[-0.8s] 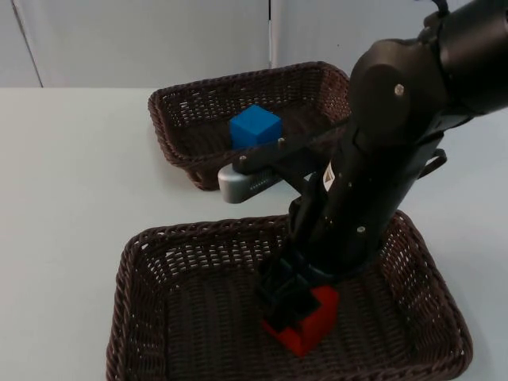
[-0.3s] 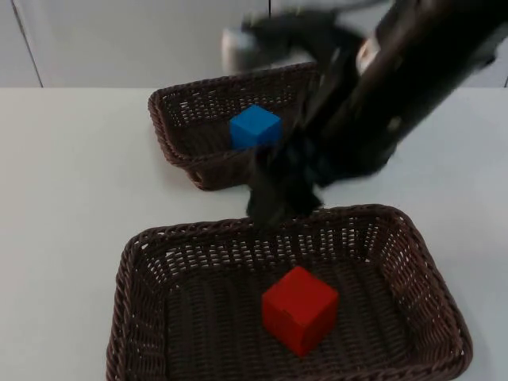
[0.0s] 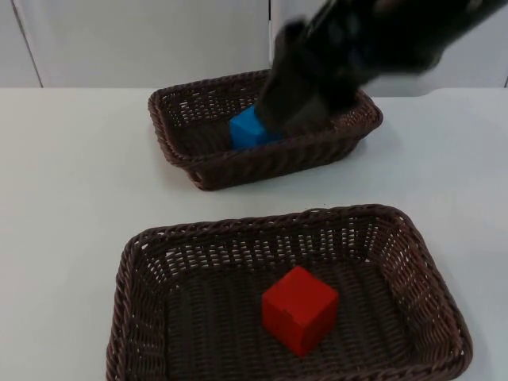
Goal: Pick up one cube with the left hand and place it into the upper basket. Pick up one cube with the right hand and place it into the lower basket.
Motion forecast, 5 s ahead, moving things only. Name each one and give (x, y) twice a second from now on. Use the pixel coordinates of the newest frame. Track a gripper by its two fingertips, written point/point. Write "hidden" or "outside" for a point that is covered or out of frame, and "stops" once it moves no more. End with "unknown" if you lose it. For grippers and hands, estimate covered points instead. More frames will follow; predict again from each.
robot's right gripper: (282, 97)/(332, 71) outside outside outside outside outside outside outside outside outside outside

